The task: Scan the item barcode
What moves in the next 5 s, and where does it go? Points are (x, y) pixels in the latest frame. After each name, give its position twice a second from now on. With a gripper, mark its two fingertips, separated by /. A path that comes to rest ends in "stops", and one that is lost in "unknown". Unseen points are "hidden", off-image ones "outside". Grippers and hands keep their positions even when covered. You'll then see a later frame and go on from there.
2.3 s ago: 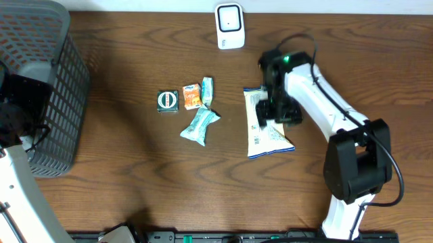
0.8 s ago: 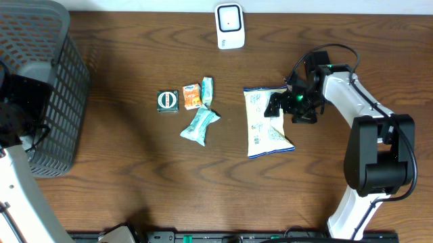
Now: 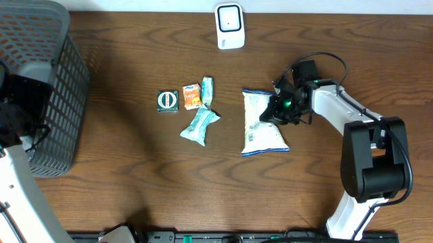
white and yellow snack bag: (262, 122) (261, 119) (258, 105) (252, 86) (241, 73) (229, 71) (226, 72) (231, 75) (237, 81) (241, 84) (245, 85)
robot's right gripper: (262, 120)/(262, 120) (258, 116)/(258, 116) (259, 101)/(259, 101) (250, 76)/(250, 76) (236, 68)/(236, 68) (227, 69)/(227, 69) (226, 68)/(226, 68) (230, 71)/(230, 71) (237, 77)/(237, 77) (239, 79)/(239, 79) (244, 81)/(244, 81)

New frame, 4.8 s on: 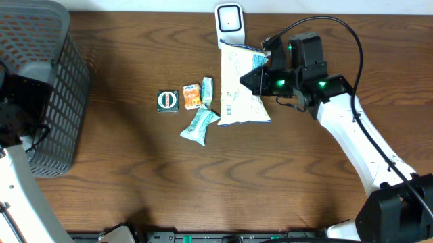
white and yellow snack bag: (244, 84) (248, 86) (283, 88) (286, 105) (269, 124) (269, 124) (268, 125) (260, 106) (249, 77) (241, 57) (237, 64)
robot's right gripper: (242, 80)/(242, 80) (247, 81)/(247, 81) (289, 88)/(289, 88) (291, 99)/(298, 97) (236, 110)/(257, 100) (263, 95)/(288, 90) (263, 122)/(275, 118) (268, 120)/(269, 119) (258, 98)/(258, 98) (242, 34)/(242, 34) outside

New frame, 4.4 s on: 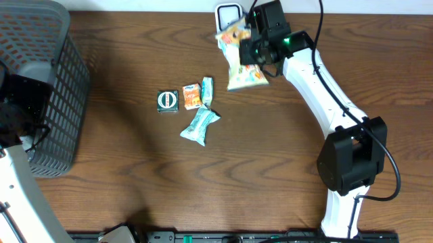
white and yellow snack bag: (242, 55) (238, 62) (235, 69) (233, 74) (228, 82) (226, 86) (227, 86) (223, 71) (228, 29) (226, 20) (259, 29)
robot's right gripper: (246, 50)/(246, 50) outside (236, 3)/(238, 3) (235, 55)/(248, 50) (231, 73)/(247, 63) (219, 59)/(242, 46) (218, 89)/(231, 82) (222, 76)/(222, 76) (231, 3)/(231, 3) (225, 3)/(225, 3) (251, 3)/(251, 3)

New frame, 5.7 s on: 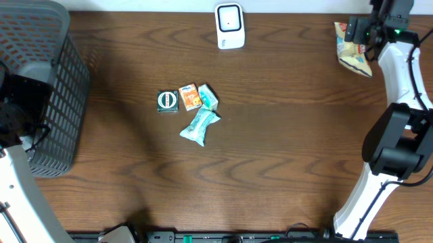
small teal tissue pack: (208, 97) (208, 97) (208, 97) (208, 97) (213, 97) (229, 100) (245, 103) (257, 107) (262, 111) (269, 110) (269, 110)
robot's right gripper: (351, 25)/(381, 29) (327, 39)/(358, 41) (270, 47)/(294, 45) (218, 84)/(239, 78) (203, 97)/(219, 92) (203, 97)/(218, 93) (224, 108)/(224, 108) (257, 111)/(269, 111) (260, 108)/(274, 107) (270, 105)/(287, 103) (270, 99)/(294, 99)

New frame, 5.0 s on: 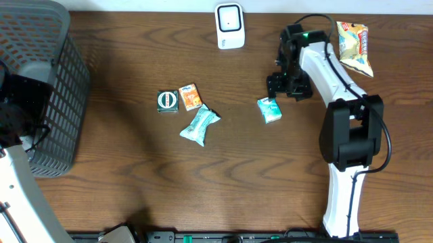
small teal tissue pack: (269, 110) (269, 110) (269, 110) (269, 111) (266, 112) (258, 109) (250, 104) (251, 98) (252, 92) (252, 88) (252, 88)
robot's right gripper: (271, 99)/(295, 99) (267, 103)/(284, 102) (268, 108)/(277, 108) (271, 111)/(271, 111) (268, 112)/(268, 112) (260, 109)/(260, 109) (250, 103)/(250, 103) (254, 91)/(254, 91) stops

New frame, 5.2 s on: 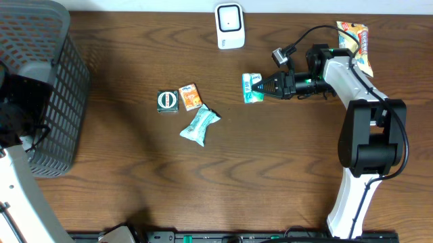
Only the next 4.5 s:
small teal tissue pack: (252, 88) (252, 88) (251, 89) (249, 90) (246, 92) (240, 97) (250, 63) hidden (226, 11) (226, 11)
robot's right gripper: (253, 89)/(253, 89) (253, 89)/(253, 89) (251, 91)/(251, 91) (248, 92)/(248, 92) (246, 93)/(246, 93) (241, 98)/(241, 98) (254, 55)/(254, 55) outside (232, 12)/(232, 12) (233, 10)/(233, 10)

